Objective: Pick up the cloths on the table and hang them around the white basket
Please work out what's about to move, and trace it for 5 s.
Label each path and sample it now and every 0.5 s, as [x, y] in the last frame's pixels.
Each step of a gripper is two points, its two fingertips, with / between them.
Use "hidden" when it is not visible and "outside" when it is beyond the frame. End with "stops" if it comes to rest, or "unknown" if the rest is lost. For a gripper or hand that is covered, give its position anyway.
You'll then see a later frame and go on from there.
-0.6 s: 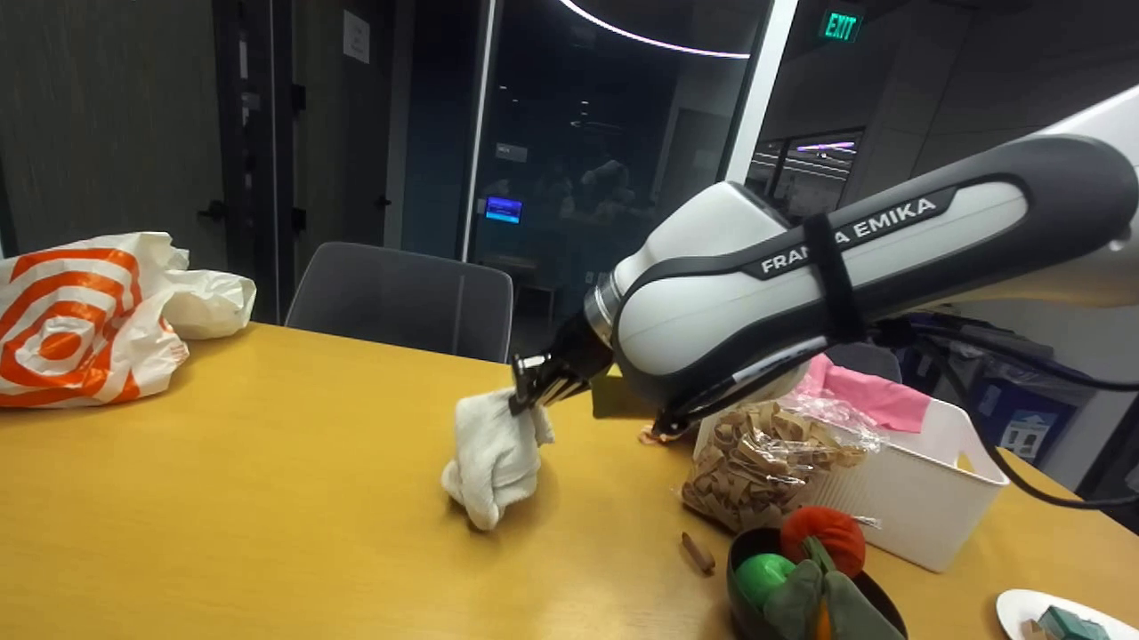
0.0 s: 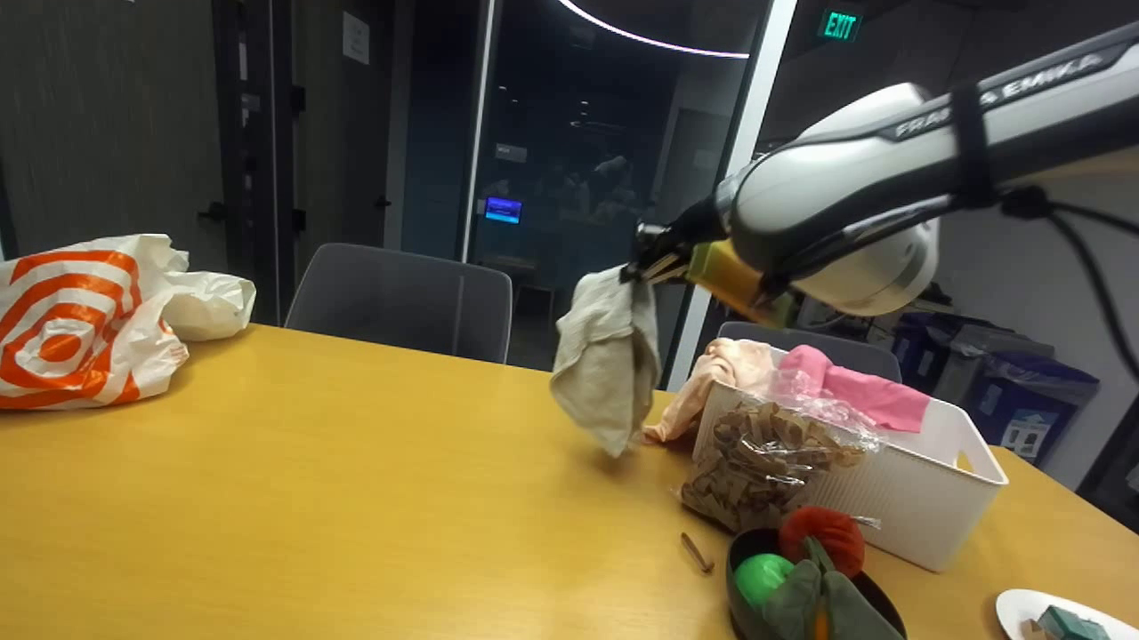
light grey cloth: [605, 357] [712, 346] [819, 335] [853, 361] [876, 402] [926, 420] [945, 423] [962, 425] [974, 429] [968, 439] [968, 439]
gripper: [626, 279]/[624, 278] [752, 218]/[750, 216] [857, 230]/[856, 228] [886, 283]/[885, 280] [904, 351]/[902, 348] [957, 377]/[956, 374] [1001, 382]/[1000, 379] [1053, 413]/[1052, 411] [1078, 433]/[1070, 409] [1101, 412]/[1078, 353] [1063, 384]/[1018, 320]

